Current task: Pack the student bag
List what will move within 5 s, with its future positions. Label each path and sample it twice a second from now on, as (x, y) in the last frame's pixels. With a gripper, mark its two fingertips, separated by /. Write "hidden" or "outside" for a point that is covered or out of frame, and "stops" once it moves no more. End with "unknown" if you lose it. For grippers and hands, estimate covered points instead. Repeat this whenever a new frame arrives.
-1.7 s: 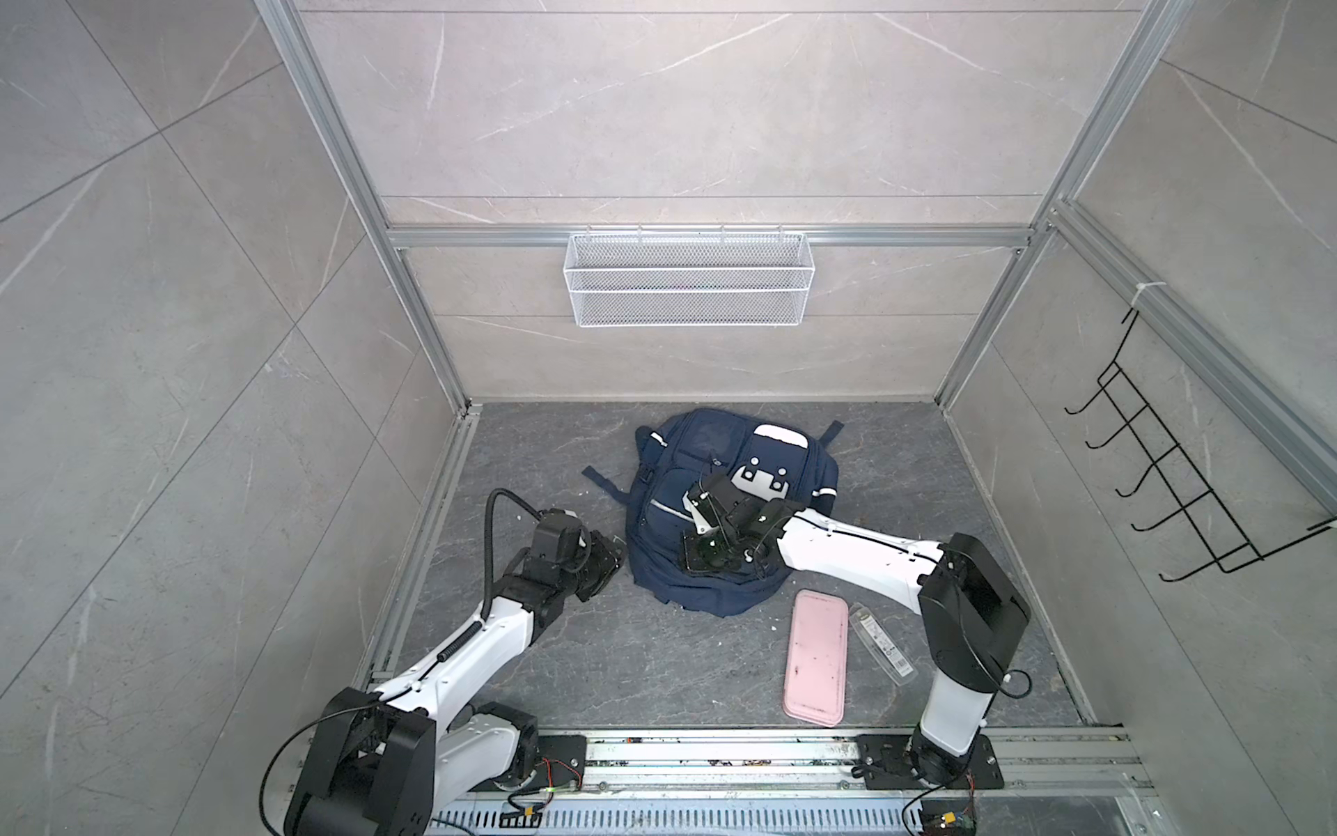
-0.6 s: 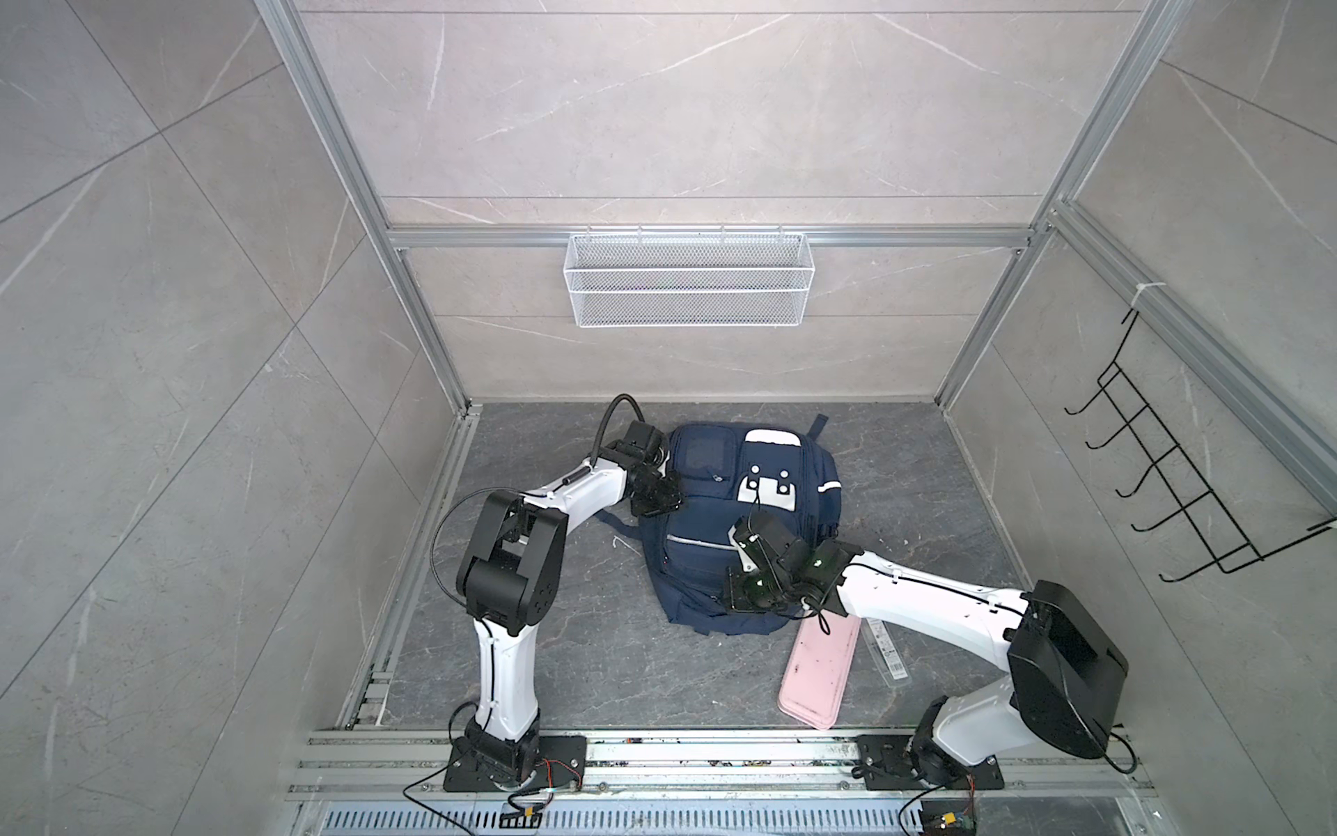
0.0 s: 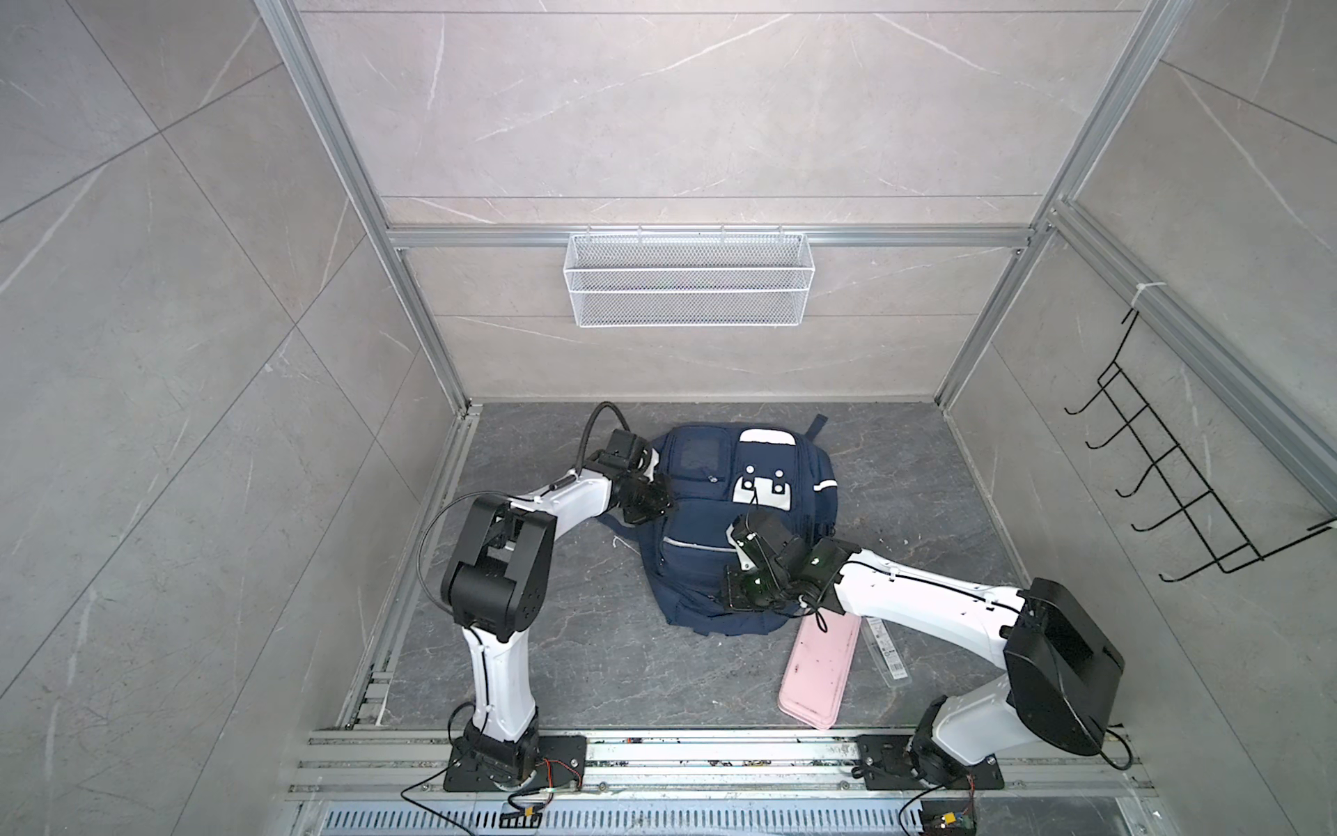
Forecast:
navy blue backpack: (737, 520) (690, 516) (664, 514) (664, 514) (666, 514) (679, 520) (689, 518) (695, 522) (698, 532) stops
robot's left gripper: (673, 508)/(674, 508) (617, 531)/(617, 530) (622, 492)/(622, 491) (622, 493)/(622, 492) (623, 503)/(626, 496) (617, 492)/(630, 479) (620, 511)/(636, 501) (624, 525)/(638, 515) (623, 524)/(636, 514) (624, 528)/(636, 517) (606, 532)/(620, 520)
robot's right gripper: (720, 598)/(723, 598) (697, 590)/(699, 590) (677, 570)/(679, 570) (641, 557)/(643, 557) (636, 557)/(639, 557) (683, 561)/(685, 561) (719, 572)/(721, 572) (686, 580)/(689, 580) (636, 556)/(639, 556) (635, 539)/(637, 539) (633, 537)/(643, 539)

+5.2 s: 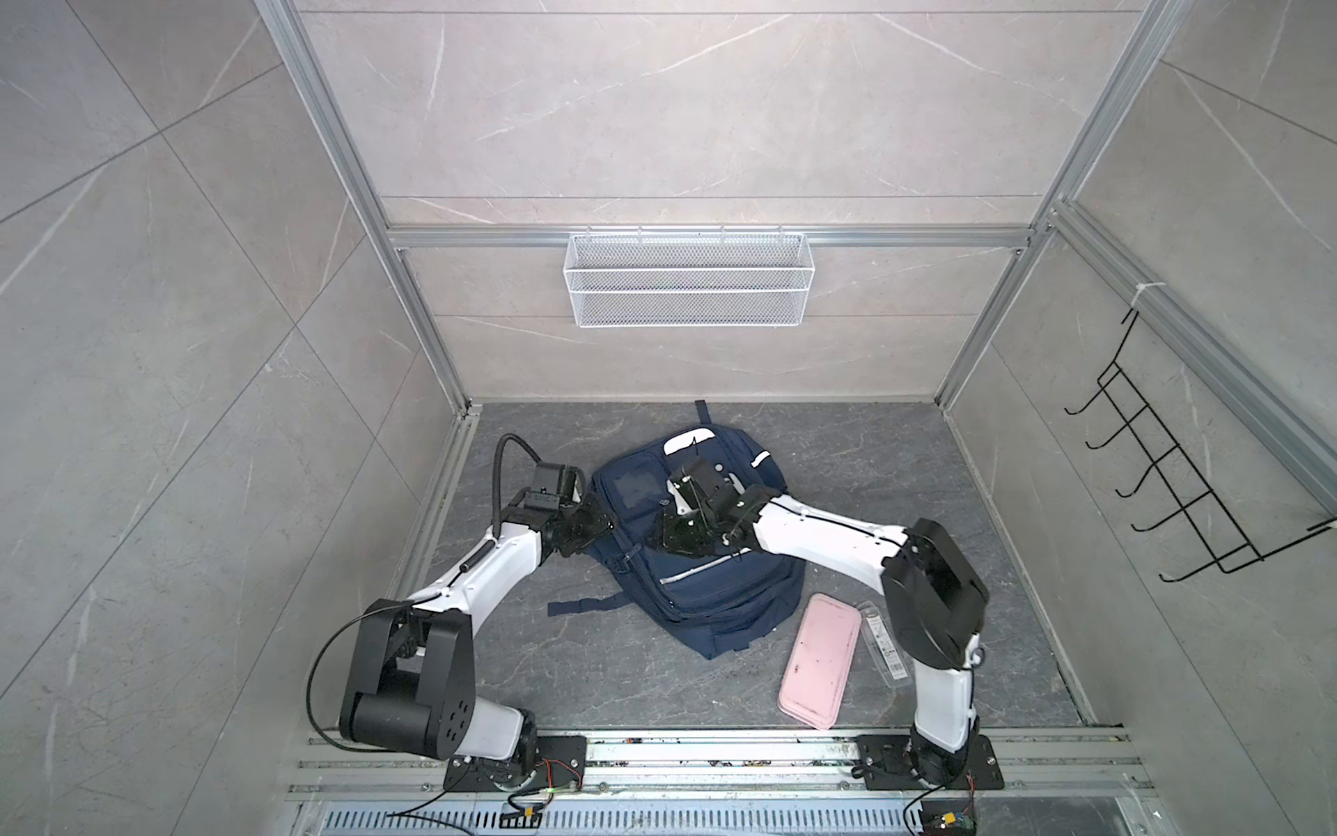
navy blue backpack: (698, 537) (698, 537) (689, 528) (680, 519) stops
robot's left gripper: (600, 530)/(616, 519) (602, 539)/(621, 528) (604, 553)/(622, 543) (601, 569)/(618, 558) (608, 571)/(629, 560) (654, 566)/(679, 564) (746, 608)/(770, 616) (769, 629)/(792, 637) (780, 633)/(802, 640) stops
robot's right gripper: (646, 541)/(666, 545) (705, 588)/(729, 590) (725, 580)/(749, 585) (724, 543)/(746, 549) (745, 521)/(770, 529) (788, 565)/(818, 574) (805, 631)/(842, 641) (822, 672)/(859, 685) (818, 673)/(852, 690) (819, 667)/(851, 687) (816, 659)/(846, 680)

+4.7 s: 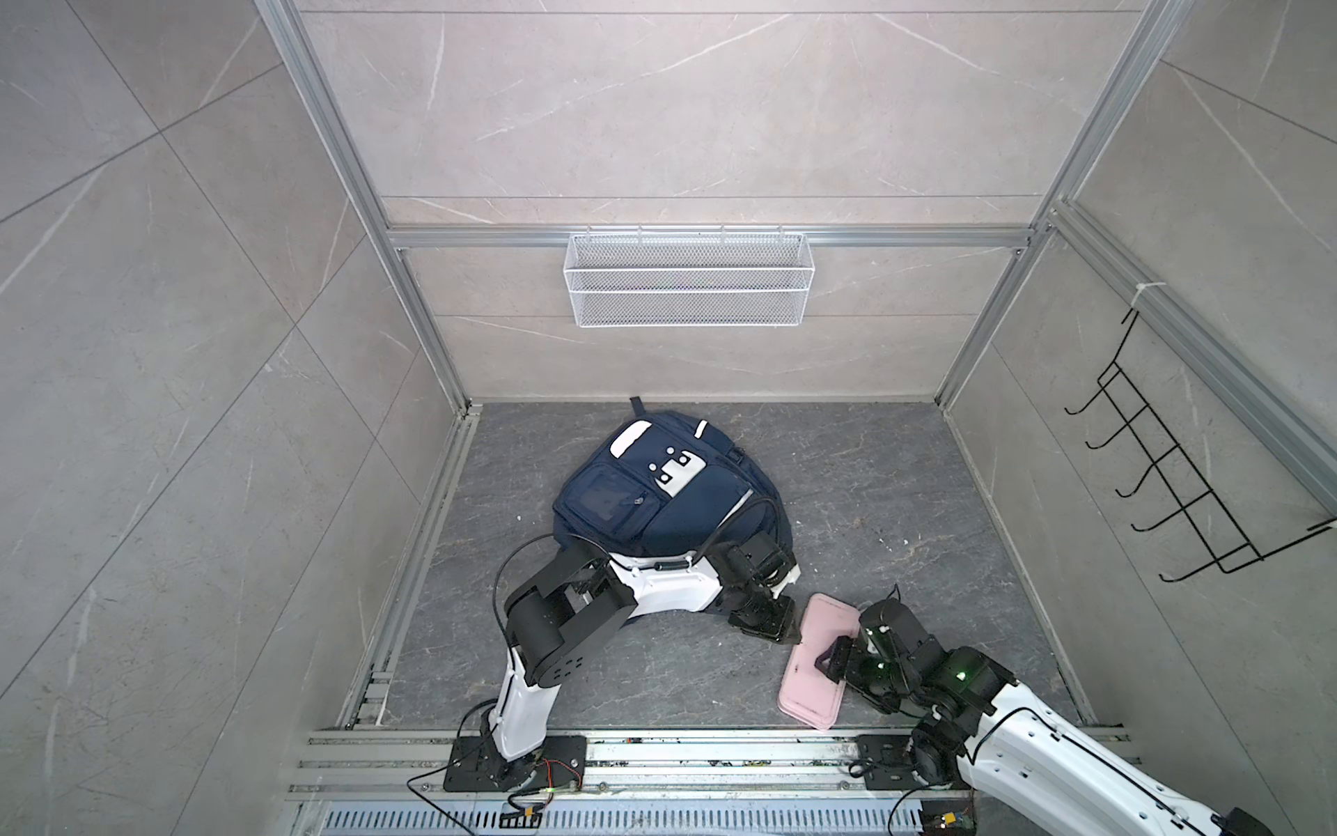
pink pencil case: (821, 660) (821, 659) (821, 657) (819, 652) (815, 646) (809, 640) (803, 636) stops
robot's left gripper: (782, 638)/(799, 642) (785, 639)/(799, 642) (784, 638)/(799, 641) (783, 636)/(797, 640) (775, 630)/(790, 633) (774, 634)/(790, 637) (773, 634)/(789, 638) (769, 633)/(786, 637) (764, 631)/(784, 636) (762, 615)/(782, 620) (760, 589)/(781, 594)
robot's right gripper: (818, 665)/(849, 685) (815, 658)/(845, 678) (815, 653)/(844, 672) (815, 650)/(844, 667) (812, 644)/(839, 657) (801, 634)/(823, 643) (794, 628)/(813, 637) (796, 625)/(812, 632) stops

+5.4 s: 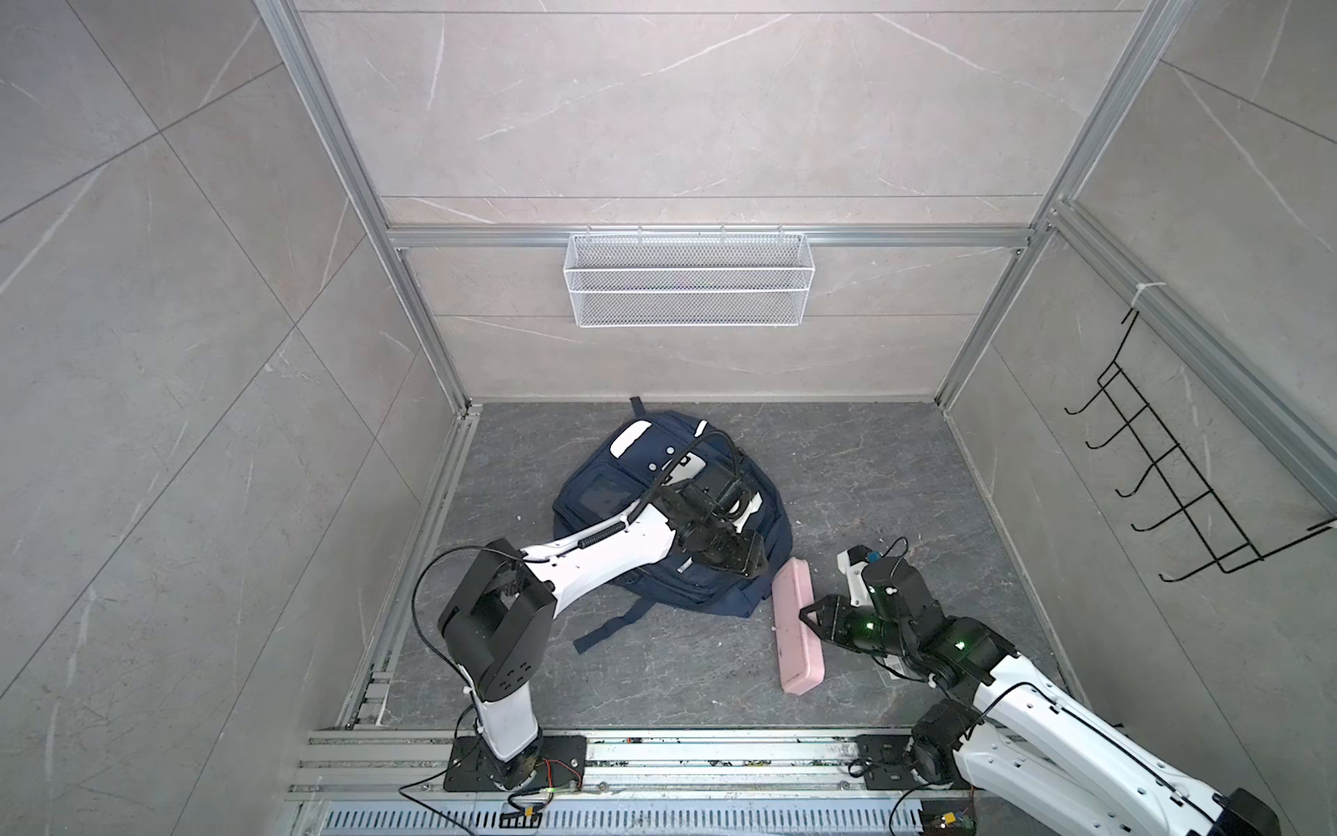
robot's left gripper: (743, 565)/(765, 569) (717, 556)/(739, 560) (712, 573)/(735, 577) (728, 587)/(751, 592) (738, 593)/(760, 599) (752, 610)/(775, 617) (754, 612)/(776, 619) (743, 609)/(766, 617) (722, 572)/(745, 578) (700, 553)/(723, 556) (695, 553)/(718, 556)

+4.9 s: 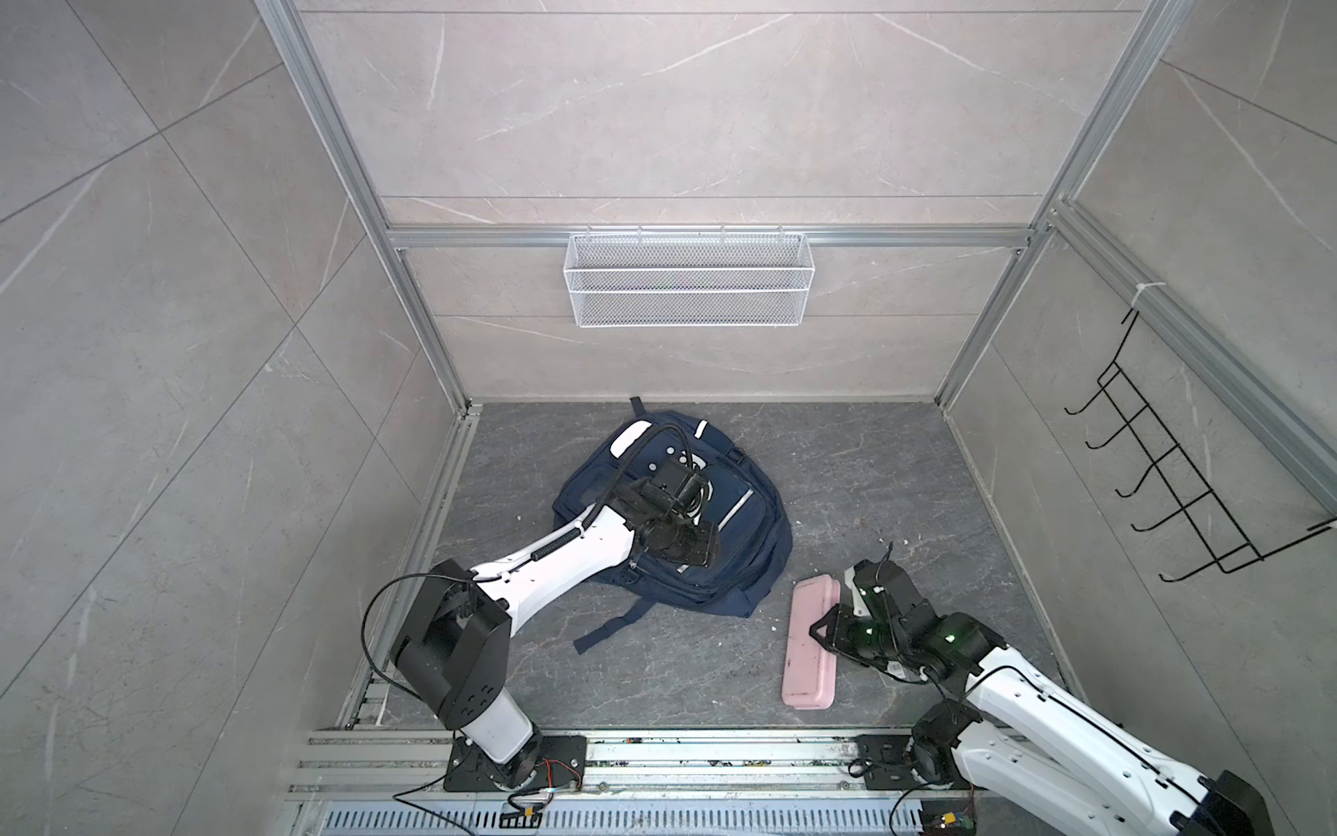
navy blue backpack: (673, 512) (673, 512) (673, 512) (673, 512) (675, 512) (679, 512) (681, 512) (695, 514) stops
pink pencil case: (810, 642) (823, 619) (824, 599) (816, 589) (815, 589) (794, 567) (764, 531) (710, 497) hidden hidden hidden
robot's left gripper: (696, 552)/(719, 555) (701, 547)/(726, 553) (720, 551)/(744, 564) (711, 546)/(727, 558) (723, 534)/(724, 534) (700, 474)/(701, 475) (704, 469)/(705, 470) (713, 461)/(714, 461) (713, 457)/(714, 457) (725, 465)/(726, 465) (751, 478)/(766, 480)
robot's right gripper: (811, 632)/(825, 638) (821, 610)/(836, 616) (824, 586)/(838, 593) (817, 580)/(830, 587) (816, 580)/(829, 587) (797, 560)/(808, 568) (769, 527)/(779, 535) (705, 481)/(713, 489) (672, 489)/(690, 502) (728, 509)/(750, 519) (764, 537)/(786, 545)

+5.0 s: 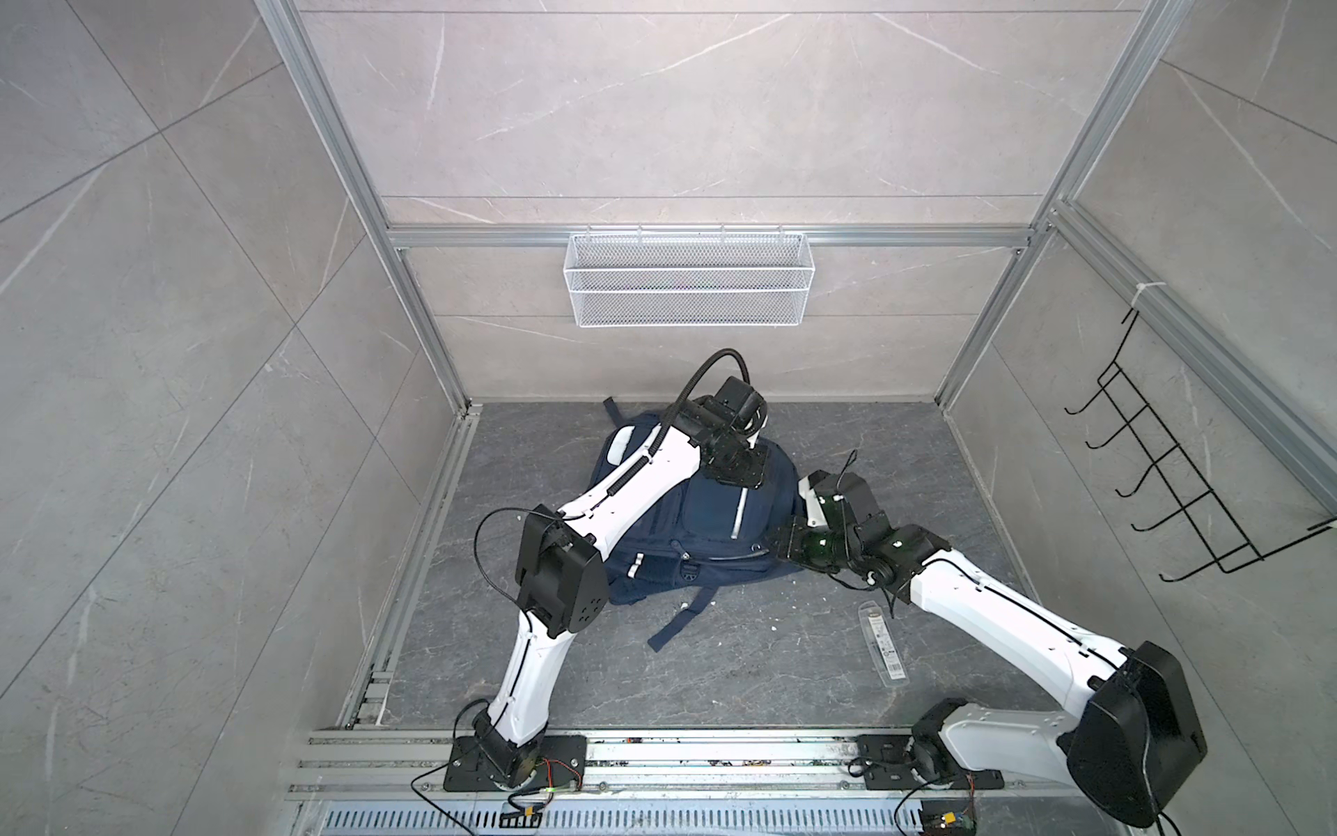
robot's left gripper: (749, 479)/(766, 481) (671, 517)/(693, 517) (636, 555)/(655, 548) stops
robot's right gripper: (762, 540)/(784, 547) (708, 569)/(729, 571) (671, 548)/(689, 548) (670, 547)/(688, 543) (671, 551)/(687, 547) (685, 548)/(688, 547) (711, 565)/(713, 564) (685, 549)/(704, 545) (669, 551)/(689, 545) stops

